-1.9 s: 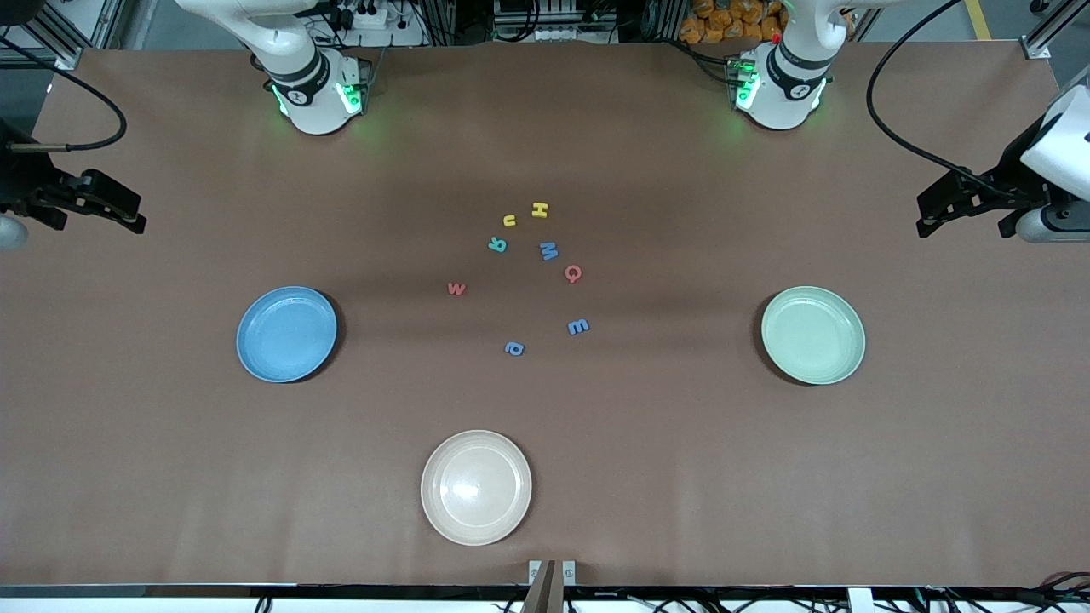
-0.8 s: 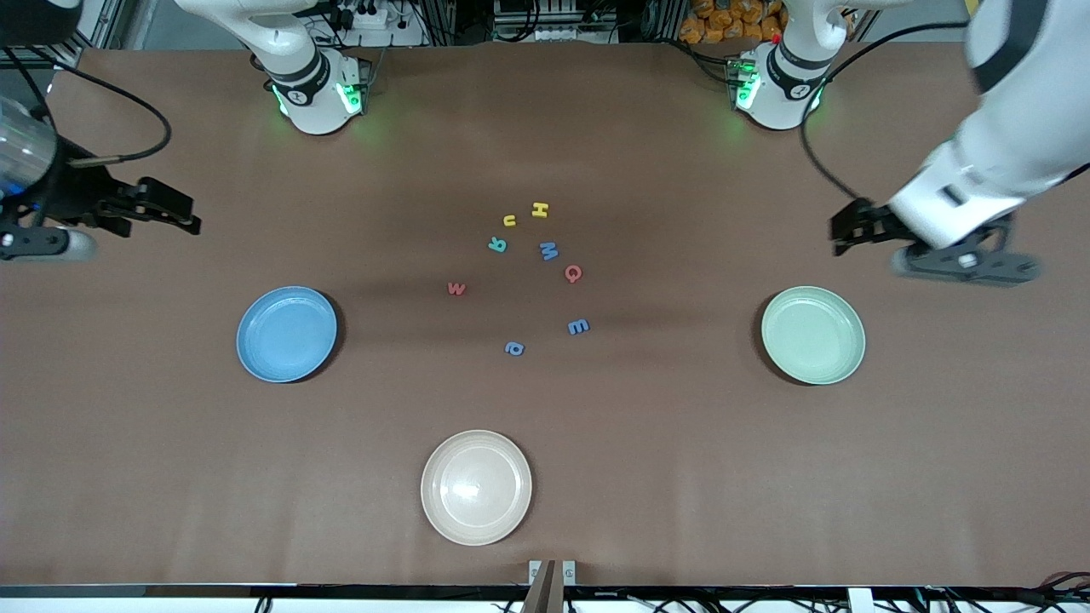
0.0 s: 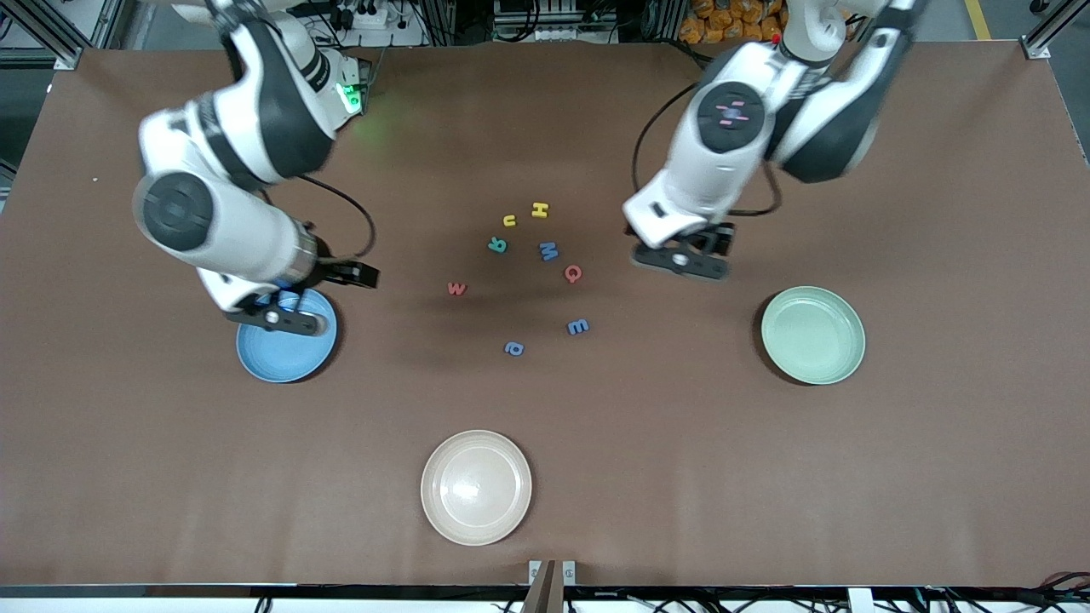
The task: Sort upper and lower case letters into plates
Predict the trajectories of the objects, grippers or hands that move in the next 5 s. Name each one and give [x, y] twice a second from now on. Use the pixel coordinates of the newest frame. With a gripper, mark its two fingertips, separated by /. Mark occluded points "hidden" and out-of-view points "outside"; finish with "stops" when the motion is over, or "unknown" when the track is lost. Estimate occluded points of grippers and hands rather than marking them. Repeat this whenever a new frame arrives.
robot's left gripper: [643, 244]/[698, 255] [606, 239]/[656, 248] [572, 241]/[619, 248] [560, 251]/[604, 258] [556, 262]/[595, 267] [551, 271]/[586, 275] [553, 272]/[584, 275] [557, 270]/[586, 273] [564, 272]/[582, 274] [571, 285]/[588, 286] [649, 317]/[669, 318]
robot's right gripper: [315, 271]/[369, 281] [381, 291]/[430, 297] [398, 300]/[443, 301] [427, 293]/[470, 295] [431, 290]/[472, 293] [434, 289]/[474, 292] [437, 286]/[478, 289] [438, 284]/[477, 288] [447, 286]/[471, 288] stops

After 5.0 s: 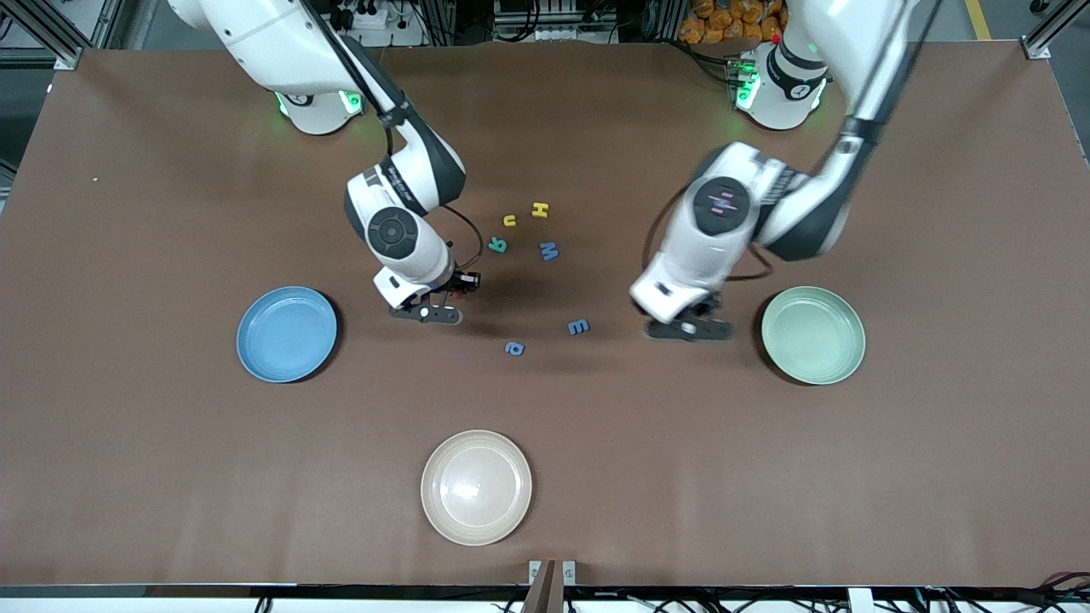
robot's left gripper: [655, 319]/[674, 319] [755, 338]/[775, 341] [805, 339]/[824, 342] [799, 337]/[841, 342] [729, 336]/[779, 342] [669, 325]/[718, 325] [655, 327]/[703, 323] [652, 331]/[699, 320] [656, 338]/[703, 326] stops
robot's right gripper: [445, 287]/[462, 289] [360, 302]/[378, 303] [274, 328]/[292, 328] [271, 330]/[299, 329] [274, 336]/[319, 340] [337, 345]/[382, 353] [430, 335]/[473, 349] [493, 327]/[533, 342] [498, 338]/[537, 355] [500, 340]/[534, 355] [512, 347]/[528, 354]

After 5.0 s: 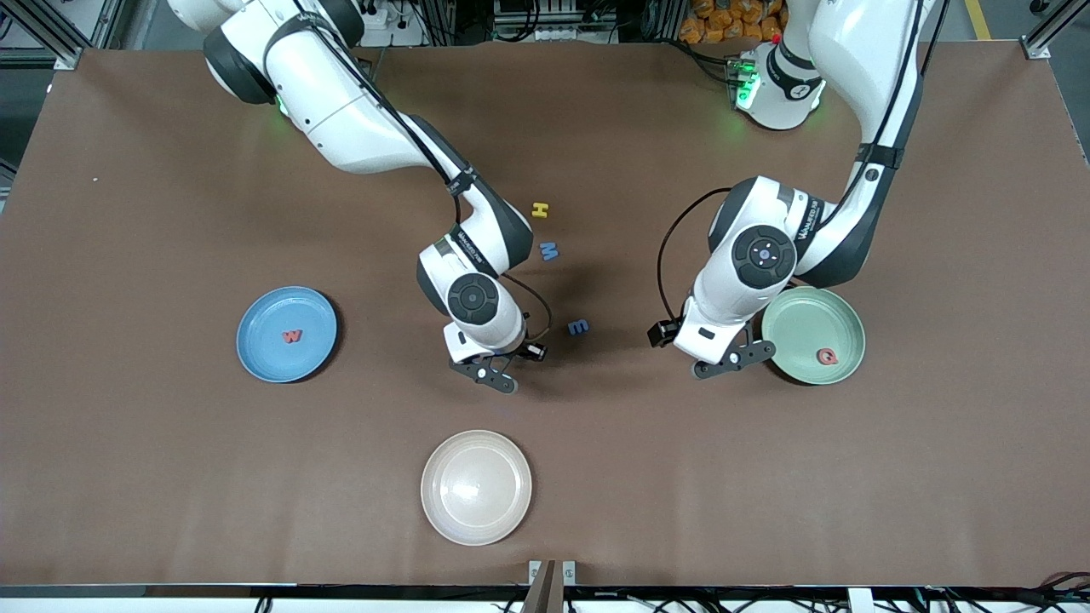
robot's left gripper: [662, 343]/[708, 328] [659, 343]/[704, 325] [634, 330]/[678, 313] [570, 285]/[616, 274] [522, 248]/[565, 240] [528, 250]/[568, 244] [531, 250]/[567, 246] [535, 250]/[566, 246] [541, 252]/[556, 250] [570, 296]/[586, 294] [659, 338]/[677, 337]
robot's right gripper: [512, 347]/[528, 354] [487, 348]/[503, 355] [375, 361]/[393, 367] [298, 360]/[315, 363] [290, 348]/[307, 350] [277, 347]/[318, 352] [292, 350]/[336, 359] [315, 349]/[359, 361] [336, 348]/[379, 362] [371, 345]/[413, 362] [443, 340]/[482, 363]

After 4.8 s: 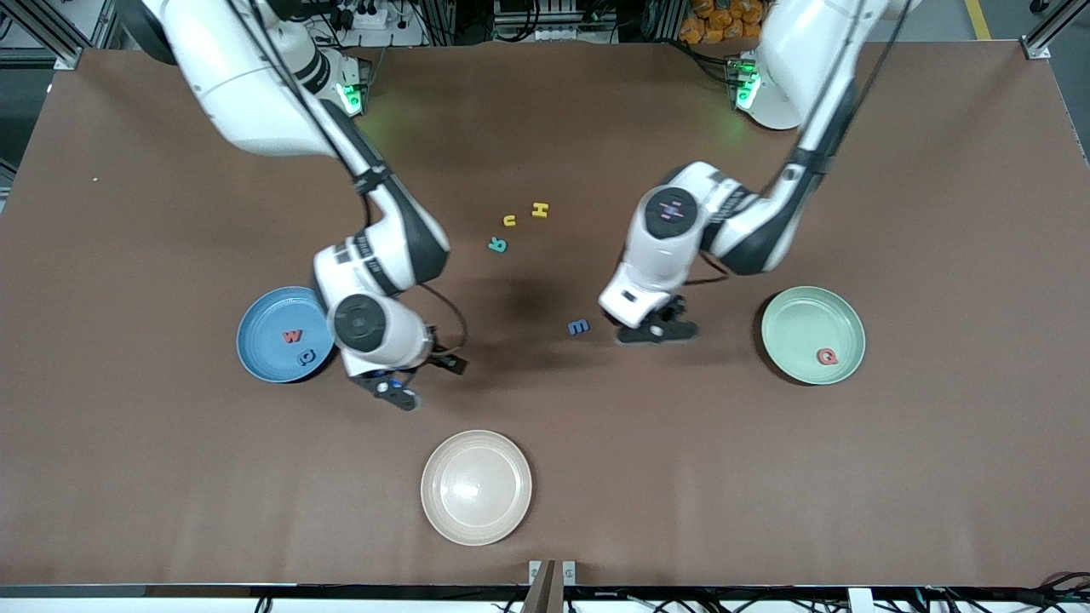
robot's left gripper: [625, 328]/[643, 327] [729, 350]/[748, 352] [796, 345]/[815, 348] [807, 333]/[837, 336] [779, 332]/[830, 339] [711, 307]/[762, 320] [681, 285]/[731, 299] [675, 278]/[725, 290] [666, 272]/[714, 285] [611, 248]/[658, 261] [542, 216]/[583, 227]
robot's right gripper: [412, 342]/[453, 363] [500, 330]/[535, 359] [546, 317]/[571, 354] [564, 307]/[583, 345] [565, 307]/[583, 344] [567, 308]/[584, 344] [579, 320]/[584, 331] [573, 319]/[579, 330] [509, 316]/[519, 326] [405, 334]/[417, 341] [311, 333]/[324, 337]

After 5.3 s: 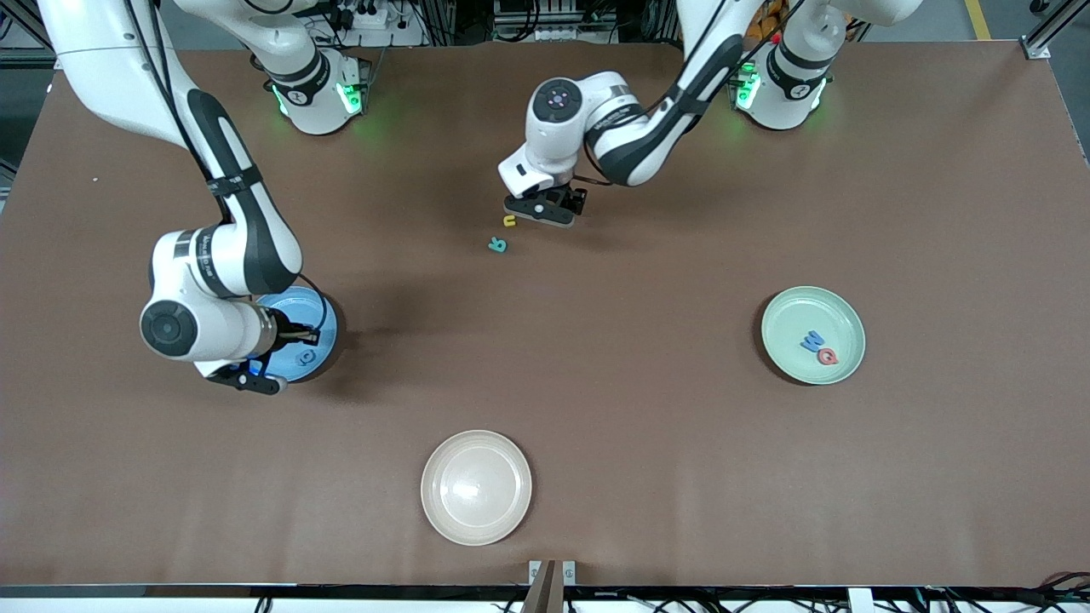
robot's left gripper: [527, 206]/[562, 215] [520, 210]/[551, 216] [523, 212]/[551, 216] [530, 210]/[548, 213] [535, 235]/[551, 236] [639, 317]/[658, 318] [760, 343]/[779, 346] [805, 340]/[827, 344] [786, 339]/[836, 350] [741, 337]/[796, 352] [757, 302]/[820, 314]
robot's right gripper: [298, 329]/[311, 332] [289, 321]/[302, 323] [272, 320]/[313, 325] [284, 317]/[327, 321] [316, 306]/[361, 308] [394, 274]/[439, 273] [457, 240]/[500, 232] [482, 222]/[523, 214] [491, 215]/[531, 209] stops

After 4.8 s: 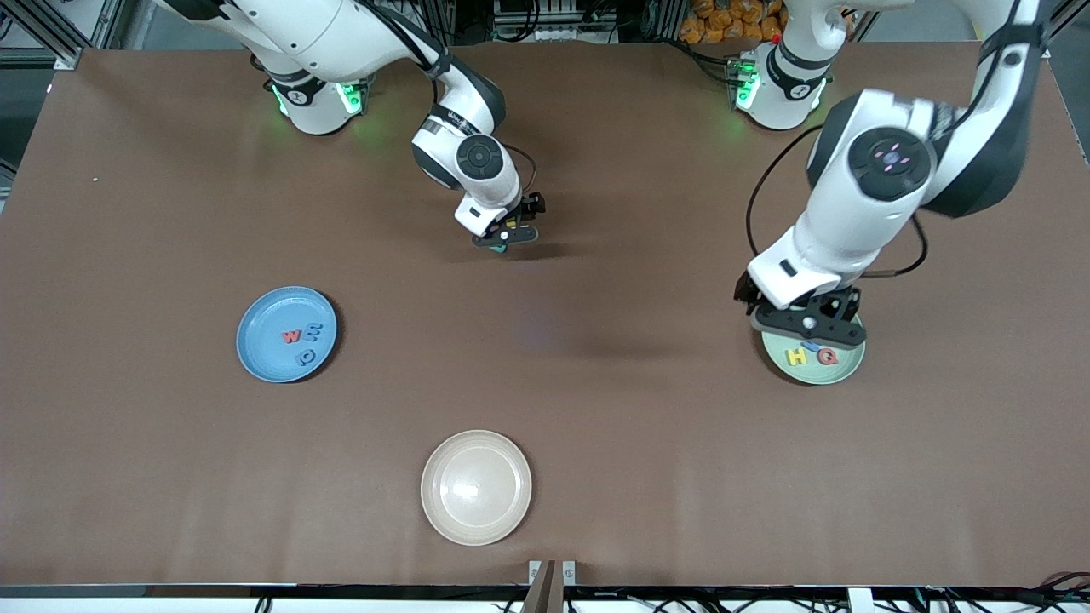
robot's left gripper: [750, 313]/[811, 326] [781, 294]/[846, 304] [802, 278]/[870, 286] [779, 271]/[846, 282] [771, 270]/[837, 282] [765, 268]/[831, 280] [665, 245]/[724, 269] [535, 231]/[580, 258] [481, 224]/[524, 241] [477, 232]/[516, 242] [479, 239]/[517, 248]
robot's right gripper: [491, 220]/[531, 215] [493, 222]/[529, 217] [500, 223]/[526, 219] [509, 222]/[523, 220] [508, 226]/[521, 224] [484, 244]/[497, 244] [394, 269]/[407, 269] [293, 304]/[305, 303] [279, 319]/[295, 318] [244, 322]/[290, 321] [176, 318]/[229, 320]

